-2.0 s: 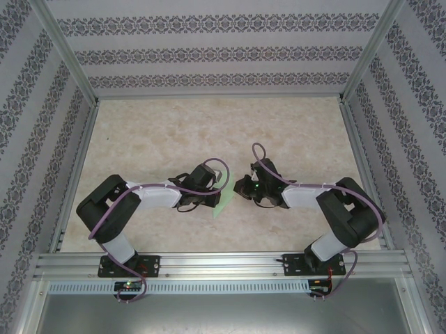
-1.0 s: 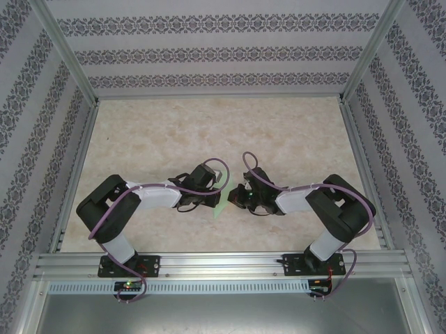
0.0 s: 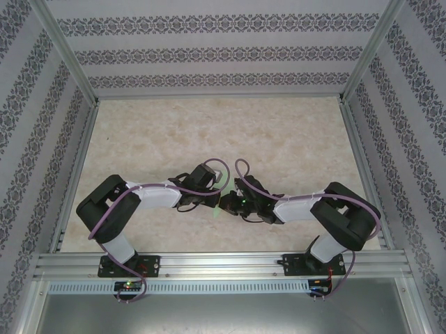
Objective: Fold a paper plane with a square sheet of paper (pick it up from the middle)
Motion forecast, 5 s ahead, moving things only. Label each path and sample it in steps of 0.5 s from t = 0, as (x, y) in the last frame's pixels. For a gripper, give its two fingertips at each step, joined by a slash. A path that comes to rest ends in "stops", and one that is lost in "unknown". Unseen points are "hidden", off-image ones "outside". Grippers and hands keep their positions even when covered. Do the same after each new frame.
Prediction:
robot's left gripper: (217, 199)/(217, 199) (217, 199)/(217, 199) (216, 199)/(217, 199) (216, 199)/(217, 199) (216, 199)/(217, 199) (216, 198)/(217, 198) (216, 191)/(217, 191) (214, 188)/(215, 188) (211, 192)/(212, 192) (212, 205)/(218, 209) (209, 204)/(216, 208)
robot's right gripper: (218, 206)/(219, 206) (218, 211)/(218, 211) (214, 215)/(214, 215) (212, 217)/(212, 218) (231, 194)/(235, 196) (236, 191)/(242, 194) (232, 193)/(238, 196) (225, 189)/(231, 192) (219, 189)/(224, 191) (218, 187)/(221, 188) (216, 186)/(219, 188)

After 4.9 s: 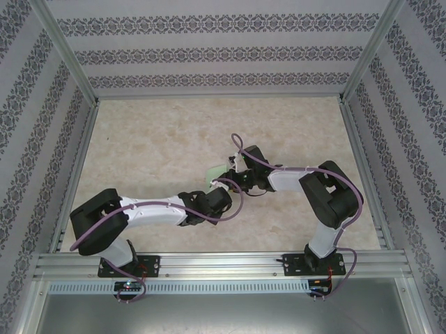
robot's left gripper: (209, 205)/(217, 209) (205, 203)/(211, 205) (207, 204)/(208, 204) (206, 208)/(207, 208) (206, 208)/(206, 208) (208, 207)/(208, 207) (206, 206)/(206, 206) (207, 206)/(207, 206) stops
robot's right gripper: (216, 187)/(220, 188) (215, 185)/(219, 187) (213, 183)/(217, 185) (215, 181)/(221, 183) (217, 185)/(223, 186) (210, 190)/(219, 193) (207, 188)/(219, 191) (211, 181)/(221, 186) stops

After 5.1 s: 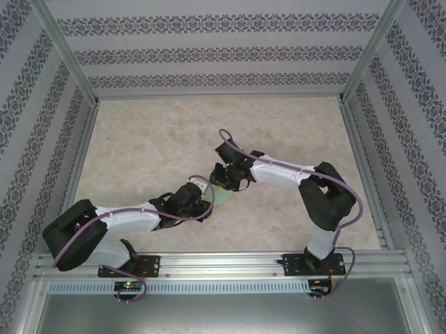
robot's left gripper: (202, 204)/(210, 207) (201, 207)/(206, 209) (203, 208)/(203, 208) (211, 207)/(211, 207) (213, 206)/(214, 206) (213, 205)/(214, 205) (209, 204)/(214, 205) stops
robot's right gripper: (212, 184)/(216, 186) (211, 184)/(214, 186) (210, 183)/(215, 186) (227, 181)/(232, 184) (218, 190)/(219, 190) (215, 186)/(216, 187) stops

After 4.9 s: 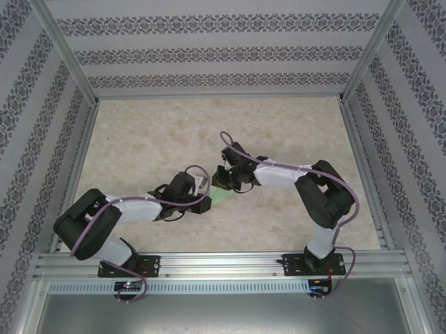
robot's left gripper: (206, 204)/(210, 204) (206, 203)/(210, 204) (207, 202)/(208, 202) (213, 203)/(213, 203) (216, 202)/(216, 202) (217, 201)/(217, 201) (216, 201)/(216, 200) stops
robot's right gripper: (213, 185)/(214, 186) (212, 184)/(213, 185) (212, 185)/(214, 185) (213, 185)/(215, 186) (215, 183)/(216, 183) (220, 178)/(221, 178) (220, 183)/(221, 183) (217, 182)/(218, 182) (218, 182)/(219, 182) (218, 177)/(219, 178) (219, 181)/(219, 182)

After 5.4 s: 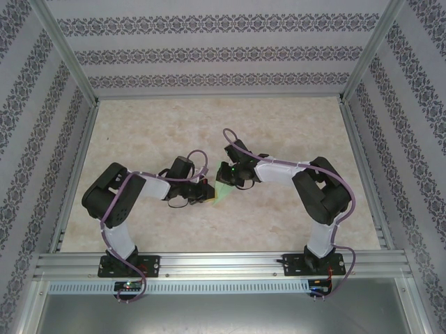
robot's left gripper: (216, 198)/(216, 197) (217, 197)/(217, 197) (216, 198)/(216, 197) (215, 197)/(215, 197) (215, 197)/(215, 197) (212, 198)/(214, 197) (212, 199)/(212, 199) (212, 184)/(213, 184) (214, 192)/(215, 191) (214, 199)/(215, 198) (211, 202)/(213, 201)

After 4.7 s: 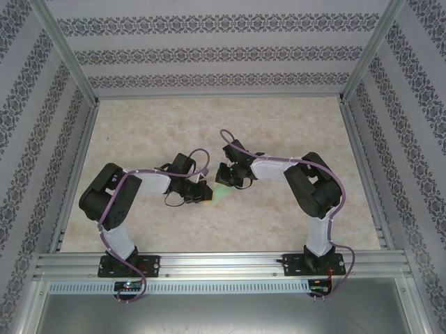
robot's right gripper: (218, 182)/(219, 183) (218, 182)/(219, 183) (218, 182)/(219, 183) (218, 182)/(219, 183) (218, 182)/(219, 182) (219, 181)/(220, 182) (217, 186)/(218, 186) (226, 176)/(226, 177) (231, 169)/(232, 170) (238, 161)/(239, 161) (238, 150)/(239, 150)

